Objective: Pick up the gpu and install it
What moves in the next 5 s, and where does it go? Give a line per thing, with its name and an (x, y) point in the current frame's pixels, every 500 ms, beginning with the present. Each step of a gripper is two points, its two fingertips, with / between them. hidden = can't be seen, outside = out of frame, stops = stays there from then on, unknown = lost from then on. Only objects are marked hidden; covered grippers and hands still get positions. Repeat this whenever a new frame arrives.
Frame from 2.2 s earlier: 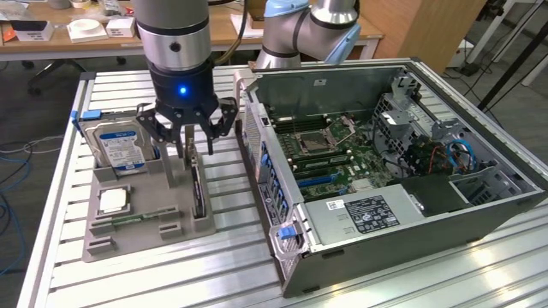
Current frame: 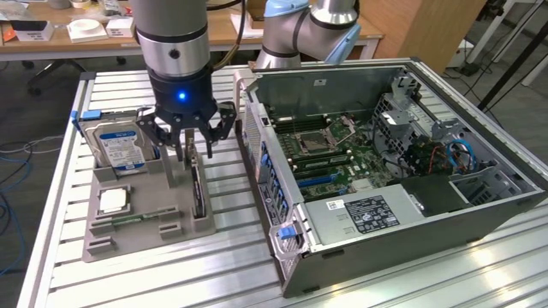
gripper: (209, 155)/(182, 158) (208, 156)/(182, 159) (208, 158)/(182, 160) (208, 160)/(182, 163) (208, 162)/(182, 165) (208, 165)/(182, 167) (208, 167)/(182, 169) (208, 168)/(182, 171) (208, 170)/(182, 173) stops

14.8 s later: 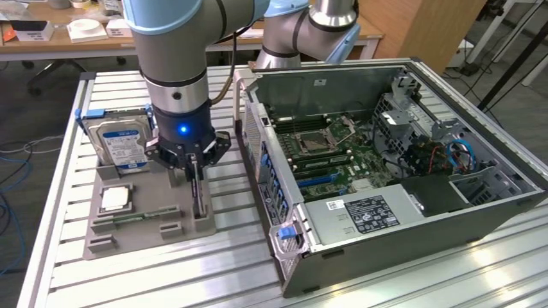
graphics card: (194, 175) (194, 175) (194, 174) (194, 172) (193, 171) (193, 169) (193, 167) stops
gripper: (200, 177)/(190, 178) (200, 177)/(190, 178) (200, 176)/(190, 177) (200, 175)/(190, 176) (199, 173)/(190, 174) (199, 171)/(189, 172) (199, 170)/(189, 171) stops

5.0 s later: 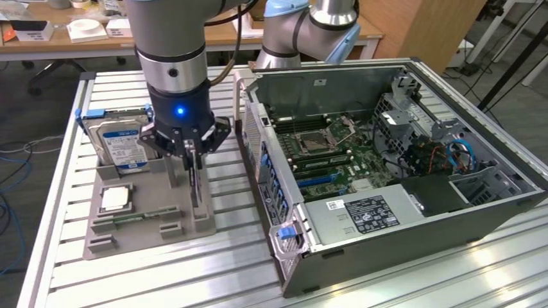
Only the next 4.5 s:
graphics card: (192, 164) (192, 162) (192, 161) (191, 158) (191, 155) (190, 152) (190, 149) (189, 146) (189, 143) (189, 140)
gripper: (199, 166)/(189, 167) (198, 165)/(188, 166) (198, 163)/(188, 164) (198, 161)/(188, 162) (197, 158)/(187, 159) (197, 156)/(187, 157) (197, 153)/(186, 154) (196, 150)/(186, 151) (196, 148)/(185, 149) (196, 145)/(185, 146)

